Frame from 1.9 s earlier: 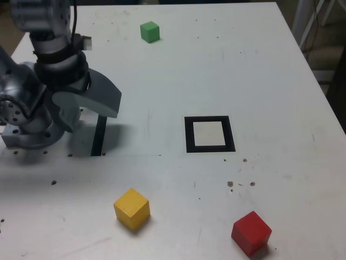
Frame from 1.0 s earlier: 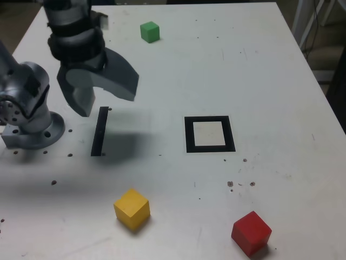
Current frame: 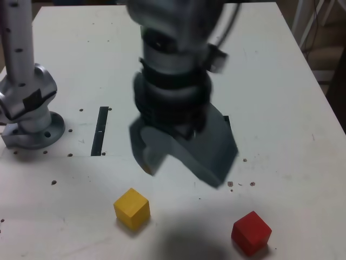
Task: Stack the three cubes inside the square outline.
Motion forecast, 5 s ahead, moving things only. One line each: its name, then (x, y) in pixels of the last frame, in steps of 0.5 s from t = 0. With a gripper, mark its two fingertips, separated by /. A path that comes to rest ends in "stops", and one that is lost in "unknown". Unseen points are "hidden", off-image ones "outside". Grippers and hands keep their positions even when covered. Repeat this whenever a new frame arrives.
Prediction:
red cube: (251, 233) (251, 233) hidden (251, 233) hidden hidden hidden (221, 133) (183, 113) (195, 114) (204, 120)
gripper: (218, 187)/(158, 159) (246, 237)/(200, 180) outside/(219, 215) outside/(234, 219) (254, 256)/(236, 225) (246, 238)/(236, 223) (241, 225)/(236, 217) (223, 141)/(217, 136) (182, 116)/(175, 114) (190, 123)/(183, 122) (203, 129)/(195, 128)

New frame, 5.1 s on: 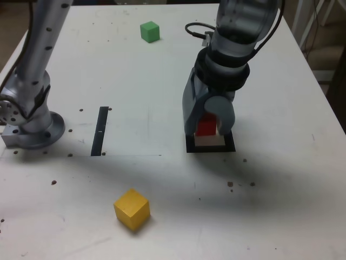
red cube: (205, 122) (212, 127) stops
gripper: (204, 129)/(196, 128) (218, 135)/(203, 133) (231, 136)/(199, 131) (237, 135)/(193, 127) (210, 108)/(157, 104) (159, 157)/(96, 154) (141, 191)/(77, 196) (153, 202)/(95, 218) (157, 198)/(111, 214) (145, 210)/(112, 222) (132, 215)/(115, 221)

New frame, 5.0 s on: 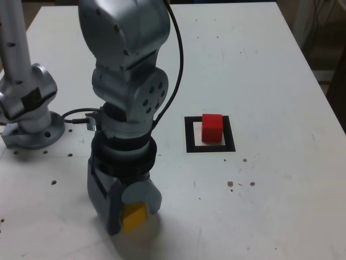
yellow cube: (130, 212) (148, 178) (164, 134) (185, 103) (208, 107) (212, 108) (213, 109) (214, 109) (214, 110) stops
gripper: (132, 215)/(115, 221) (146, 183)/(137, 187) (162, 139)/(154, 140) (183, 108)/(175, 108) (210, 115)/(201, 114) (212, 112)/(202, 110) (219, 120)/(202, 116) (225, 119)/(204, 114) (231, 124)/(201, 117) (240, 127)/(196, 116) (231, 77)/(181, 71)

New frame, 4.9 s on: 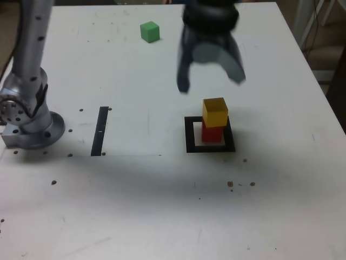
green cube: (150, 32) (150, 32) (150, 32) (150, 32) (150, 32) (150, 32) (150, 32) (156, 31) (172, 26) (189, 31) (204, 80)
gripper: (237, 95)/(188, 87) (212, 32)/(168, 26) outside/(137, 0) (169, 21)/(139, 20) (167, 33)/(141, 32) (161, 35)/(142, 35) (152, 37)/(142, 37) (151, 34)/(145, 33) (182, 21)/(176, 20) (190, 39)/(183, 38) (204, 87)/(195, 86)

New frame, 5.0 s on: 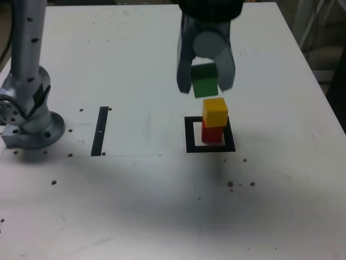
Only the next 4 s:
green cube: (204, 80) (216, 85) (217, 89) (217, 94) (216, 97) stops
gripper: (204, 87)/(195, 86) (214, 92)/(206, 91) (215, 94)/(206, 93) (219, 102)/(206, 99) (230, 109)/(203, 103) (247, 107)/(199, 97) (251, 74)/(193, 71) (163, 71)/(107, 64) (121, 99)/(70, 92)

